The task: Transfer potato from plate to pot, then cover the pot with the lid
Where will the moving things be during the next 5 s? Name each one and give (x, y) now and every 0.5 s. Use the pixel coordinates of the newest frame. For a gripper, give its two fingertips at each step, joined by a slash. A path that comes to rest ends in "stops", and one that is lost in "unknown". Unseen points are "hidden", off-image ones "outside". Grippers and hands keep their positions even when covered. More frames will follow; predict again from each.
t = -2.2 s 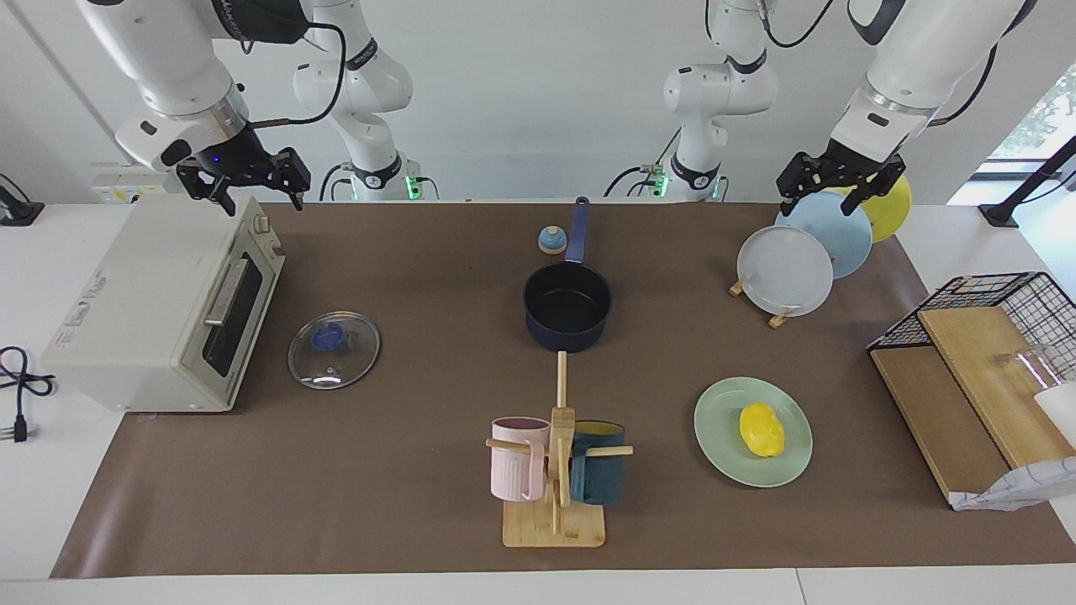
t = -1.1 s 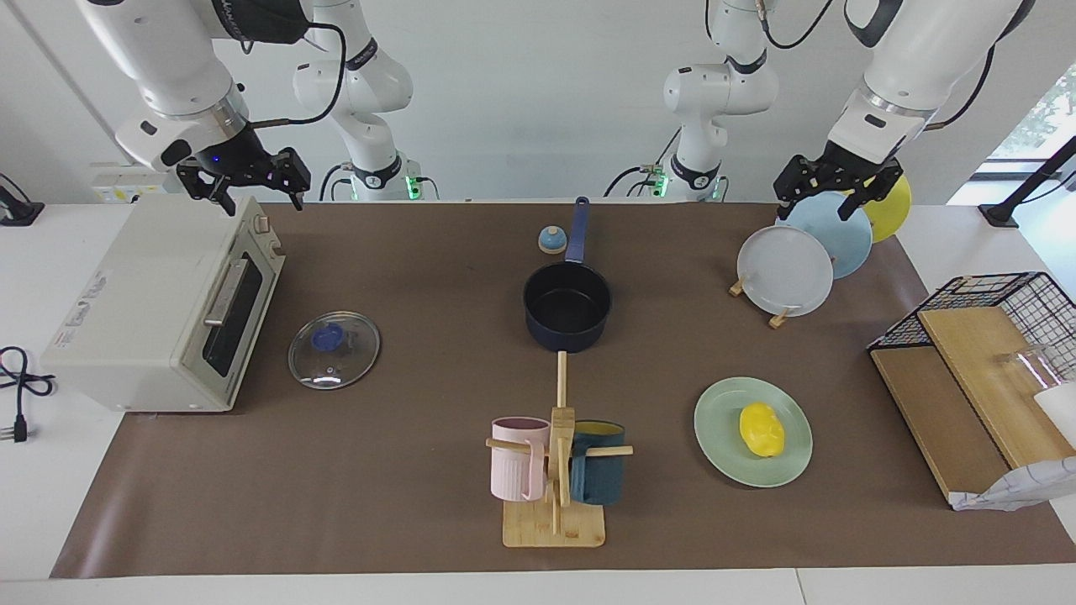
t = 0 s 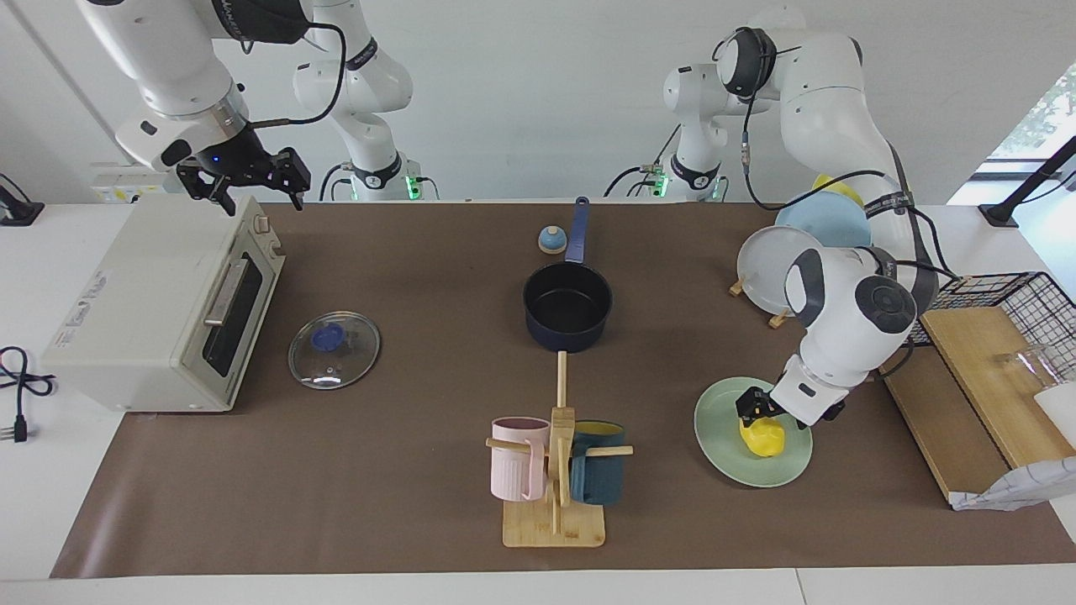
yellow potato: (762, 429) (762, 429) (762, 429) (771, 430) (783, 385) (746, 300) (682, 241) (624, 254) (571, 282) (571, 293) (572, 299)
robot's left gripper: (749, 423)/(799, 424) (742, 426)/(791, 427) (741, 431)/(779, 432) (757, 429)/(791, 430) (763, 346)/(798, 347) (732, 268)/(768, 268) (641, 237)/(677, 236) (564, 255)/(595, 256) (551, 285)/(581, 286) (552, 294)/(582, 296) (554, 300)/(583, 303)
robot's right gripper: (235, 211)/(297, 206) (235, 211)/(297, 206) (235, 211)/(297, 206) (235, 211)/(297, 206) (235, 211)/(297, 206) (235, 211)/(297, 206) (235, 211)/(297, 206) (237, 209)/(299, 204) (241, 217)/(304, 211) (269, 248)/(330, 239) (288, 308)/(345, 298)

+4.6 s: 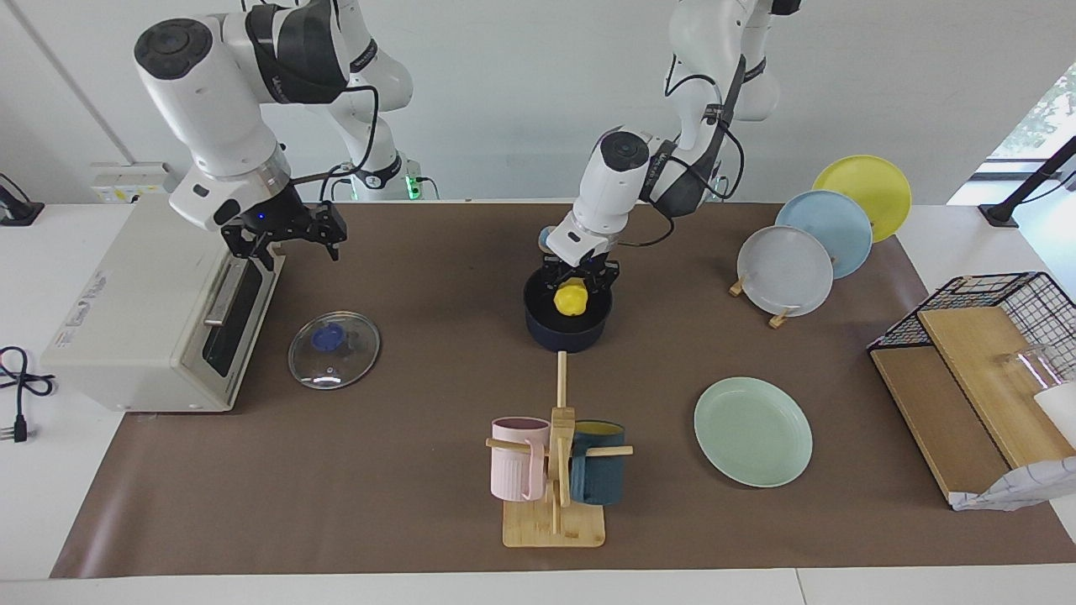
glass lid with blue knob: (333, 350) (333, 350) (333, 350) (333, 350) (333, 350) (333, 350) (333, 350) (333, 350) (336, 347) (405, 319) (494, 291)
robot's left gripper: (553, 296)/(582, 298) (554, 302)/(583, 304) (548, 300)/(577, 302) (547, 302)/(575, 303) (541, 300)/(583, 302) (584, 293)/(632, 294) (732, 282)/(789, 283) (798, 245)/(857, 245) (797, 220)/(855, 219) (799, 220)/(857, 220) (800, 209)/(859, 210)
robot's right gripper: (272, 262)/(332, 253) (294, 319)/(350, 309) (306, 343)/(358, 329) (302, 340)/(351, 326) (300, 339)/(348, 324) (307, 345)/(354, 330) (306, 347)/(352, 332) (312, 347)/(349, 335) (313, 342)/(346, 332) (404, 310)/(439, 303) (514, 270)/(549, 267)

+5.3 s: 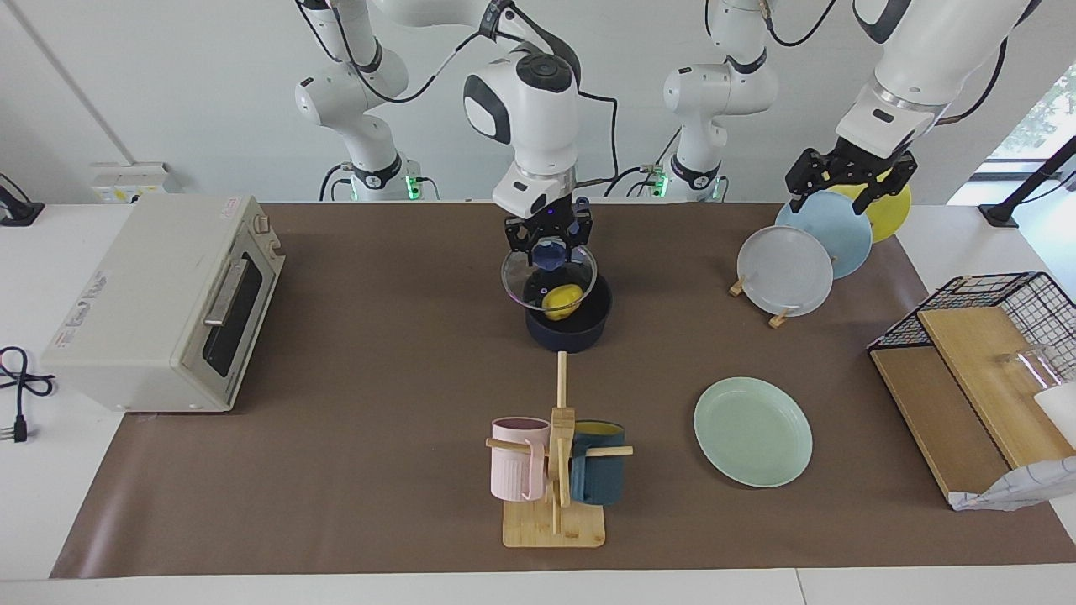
glass lid with blue knob: (550, 274) (570, 291) stops
robot's right gripper: (543, 268)/(575, 264) (555, 283)/(587, 280) (554, 287)/(586, 285) (554, 290)/(586, 287) (546, 289)/(590, 286) (448, 282)/(505, 280) (276, 238)/(338, 236) (259, 229)/(319, 230) (246, 225)/(307, 227) (231, 225)/(293, 226) (222, 220)/(283, 222)

